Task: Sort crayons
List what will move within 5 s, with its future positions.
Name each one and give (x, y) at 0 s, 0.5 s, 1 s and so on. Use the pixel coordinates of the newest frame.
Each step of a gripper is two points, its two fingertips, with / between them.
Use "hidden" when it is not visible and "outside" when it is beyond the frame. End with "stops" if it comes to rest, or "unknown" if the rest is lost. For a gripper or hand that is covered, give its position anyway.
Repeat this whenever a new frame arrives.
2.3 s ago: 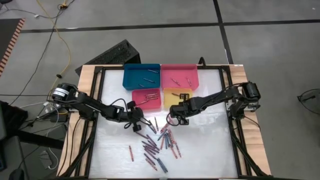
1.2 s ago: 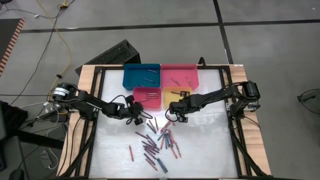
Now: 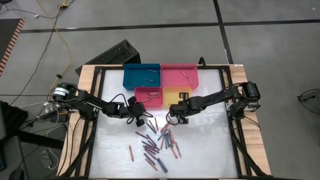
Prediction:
red crayon: (171, 120) (171, 120) (171, 120) (171, 120) (170, 121) hidden hidden hidden (152, 91) (150, 92) (150, 94)
robot's left gripper: (146, 110)/(146, 110) (147, 117)/(147, 117) (143, 121)/(143, 121) stops
robot's right gripper: (180, 110)/(180, 107) (174, 121)/(175, 118) (171, 124)/(173, 121) (172, 123)/(174, 121) (175, 123)/(175, 122) (175, 121)/(175, 121) (164, 110)/(164, 110) (157, 97)/(157, 97) (155, 93)/(155, 93) (152, 90)/(152, 90) (153, 95)/(153, 95)

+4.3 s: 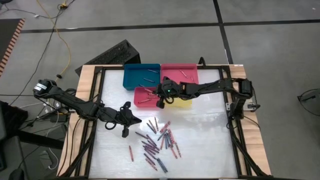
robot's right gripper: (152, 92)/(152, 92) (153, 94)/(153, 94) (154, 96)/(154, 95) (154, 96)/(154, 95) (154, 96)/(155, 95) (166, 103)/(166, 101) (181, 124)/(182, 122) (180, 142)/(181, 141) (179, 148)/(180, 146) (176, 145)/(177, 143) (175, 144)/(176, 142)

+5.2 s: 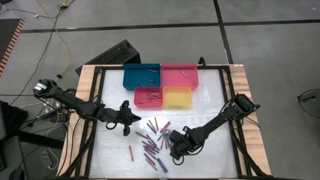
robot's right gripper: (175, 145)/(176, 143) (177, 146)/(181, 140) (176, 149)/(180, 143) (177, 148)/(180, 144) (178, 146)/(178, 146) (181, 138)/(181, 138) (178, 112)/(178, 112) (175, 84)/(175, 84) (178, 73)/(178, 73) (180, 75)/(180, 74) (178, 76)/(179, 75)

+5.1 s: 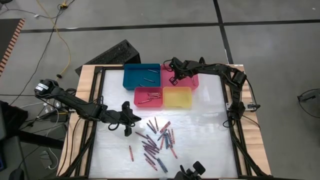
robot's right gripper: (178, 76)/(179, 75) (176, 76)/(177, 75) (160, 89)/(160, 87) (158, 118)/(158, 116) (156, 120)/(157, 118) (157, 124)/(159, 121) (155, 124)/(159, 118) (156, 125)/(159, 121) (157, 124)/(158, 122) (157, 123)/(157, 123) (159, 117)/(159, 117)

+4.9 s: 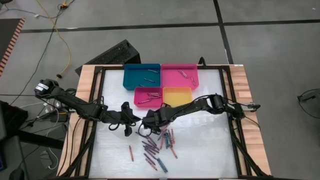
robot's right gripper: (159, 118)/(159, 118) (163, 103)/(163, 102) (176, 69)/(176, 69) (178, 67)/(178, 66) (179, 71)/(179, 71) (180, 75)/(180, 75) (179, 76)/(179, 75) (178, 71)/(179, 71) (166, 87)/(167, 85) (162, 115)/(162, 113) (166, 127)/(164, 123)

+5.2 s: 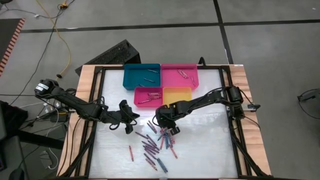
robot's right gripper: (166, 127)/(164, 122) (165, 126)/(164, 122) (166, 124)/(164, 120) (163, 127)/(161, 122) (165, 128)/(163, 124) (165, 128)/(164, 124) (166, 125)/(166, 125) (163, 123)/(163, 123) (155, 111)/(155, 111) (149, 96)/(149, 96) (151, 95)/(151, 95)

